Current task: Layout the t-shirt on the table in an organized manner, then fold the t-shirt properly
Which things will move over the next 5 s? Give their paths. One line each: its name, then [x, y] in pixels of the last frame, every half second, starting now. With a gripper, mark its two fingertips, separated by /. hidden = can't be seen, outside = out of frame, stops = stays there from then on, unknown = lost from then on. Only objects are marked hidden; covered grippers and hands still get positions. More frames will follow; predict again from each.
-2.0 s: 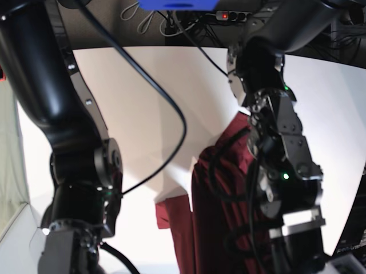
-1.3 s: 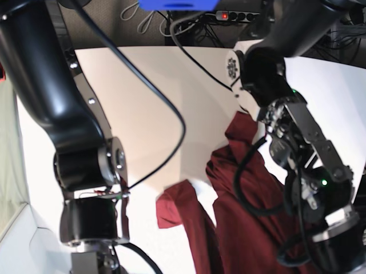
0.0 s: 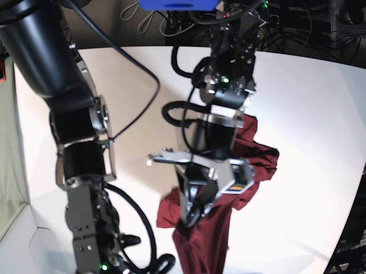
dark red t-shirt: [217, 200] [200, 193] [180, 186] [153, 175] [142, 165] [137, 161] stops
robot's left gripper: [192, 223]/[190, 223] [142, 208]/[140, 208] [109, 182]/[107, 181] [61, 147]/[59, 145] [64, 141]/[61, 138] [67, 147]/[55, 132] [170, 180]/[152, 175] [214, 155]/[198, 154] [241, 137]/[225, 138] [229, 153]/[215, 154] [215, 152]/[212, 152]
robot's right gripper: outside outside outside [66, 254]/[64, 255] [41, 234]/[40, 234] [39, 205]/[33, 205] [35, 195]/[15, 194] [82, 141]/[59, 144] [112, 117]/[89, 123] [116, 109]/[94, 116] [116, 109]/[94, 116]

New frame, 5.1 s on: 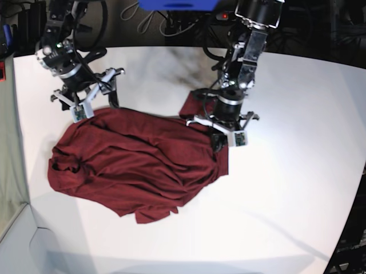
dark red t-shirt: [137, 160] [137, 160] [138, 158] [140, 156] [141, 153] [141, 153] [142, 153] [143, 152] [155, 150] [169, 146] [174, 145]
robot's left gripper: [214, 152]/[214, 152] [202, 163]/[202, 163] [156, 107]/[156, 107] [186, 94]/[166, 82] [223, 141]/[192, 135] [221, 138]/[193, 135] [210, 143]/[200, 142] [239, 158]/[238, 158] [326, 173]/[325, 173] [321, 132]/[318, 133] [335, 120]/[320, 124]
robot's right gripper: [116, 109]/[94, 116] [114, 111]/[92, 118] [77, 122]/[55, 126] [77, 123]/[55, 126] [77, 123]/[55, 125] [77, 124]/[55, 127] [79, 124]/[58, 127] [79, 130]/[57, 132] [79, 134]/[58, 136] [103, 130]/[82, 134] [148, 121]/[127, 130]

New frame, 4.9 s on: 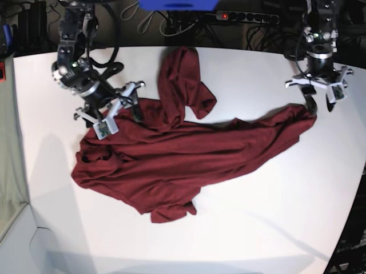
dark red t-shirt: [174, 145] [174, 145] [174, 145] [165, 136] [159, 135] [159, 135] [160, 135] [170, 134] [181, 134] stops
robot's left gripper: [325, 112]/[310, 115] [326, 165]/[312, 171] [312, 154]/[300, 160] [314, 147]/[301, 153] [298, 141]/[282, 148] [264, 153]/[242, 159] [237, 152]/[215, 155] [252, 161]/[251, 161] [281, 155]/[280, 155] [292, 145]/[277, 149] [295, 147]/[279, 152]
robot's right gripper: [137, 122]/[116, 131] [153, 137]/[133, 146] [129, 119]/[127, 120] [81, 132]/[80, 132] [72, 120]/[70, 120] [69, 121]/[57, 123] [71, 132]/[58, 133] [71, 139]/[58, 141] [103, 165]/[91, 168] [144, 208]/[129, 211] [162, 211]/[144, 213]

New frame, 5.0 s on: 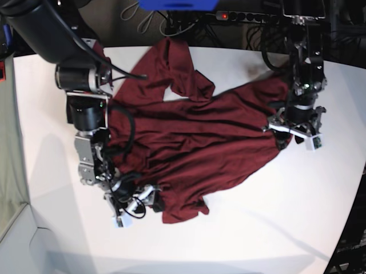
dark red t-shirt: [182, 133] [184, 133] [185, 132] [184, 131] [178, 131] [170, 127] [166, 126] [164, 124] stops
robot's left gripper: [295, 147]/[279, 152] [313, 145]/[298, 151] [315, 139]/[300, 146] [298, 148]/[284, 156] [257, 143]/[255, 143] [208, 138]/[207, 138] [192, 95]/[178, 85] [217, 107]/[201, 100] [213, 114]/[196, 107] [210, 112]/[194, 106] [226, 102]/[224, 102]
robot's right gripper: [162, 211]/[144, 213] [161, 195]/[143, 197] [142, 193]/[124, 195] [126, 192]/[124, 192] stops

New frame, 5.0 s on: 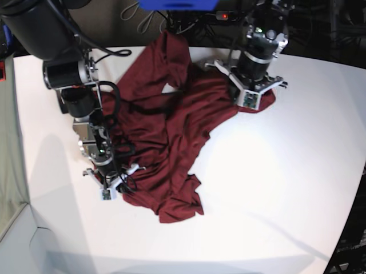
dark red t-shirt: [164, 122] [175, 127] [183, 130] [185, 131] [185, 129] [184, 127] stops
robot's left gripper: [230, 103]/[229, 103] [291, 126]/[289, 126] [321, 172]/[320, 173] [319, 130]/[299, 134] [303, 106]/[291, 108] [303, 100]/[295, 101] [300, 113]/[279, 119] [295, 114]/[276, 120] [310, 111]/[293, 120] [302, 114]/[283, 121] [298, 107]/[284, 113]

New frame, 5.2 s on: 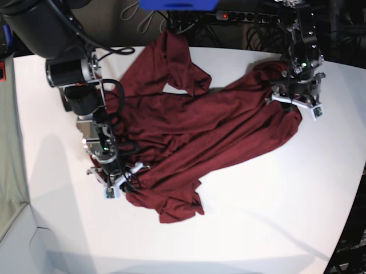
dark red t-shirt: [184, 126] [184, 126] [184, 126] [184, 126] [185, 126] [190, 129] [199, 140] [200, 144] [184, 136] [180, 132] [180, 131]
robot's left gripper: [297, 108]/[285, 113] [299, 108]/[287, 113] [304, 116]/[284, 124] [297, 114]/[285, 120] [292, 118]/[291, 118] [314, 154]/[314, 155] [345, 186]/[344, 186] [349, 194]/[348, 195] [312, 125]/[312, 126] [284, 105]/[283, 105] [303, 105]/[282, 113]
robot's right gripper: [130, 190]/[128, 190] [128, 190]/[126, 190] [128, 190]/[126, 190] [128, 190]/[126, 190] [128, 190]/[126, 190] [127, 199]/[125, 199] [107, 231]/[105, 231] [104, 241]/[102, 241] [107, 228]/[104, 228] [108, 225]/[106, 225] [109, 224]/[107, 224]

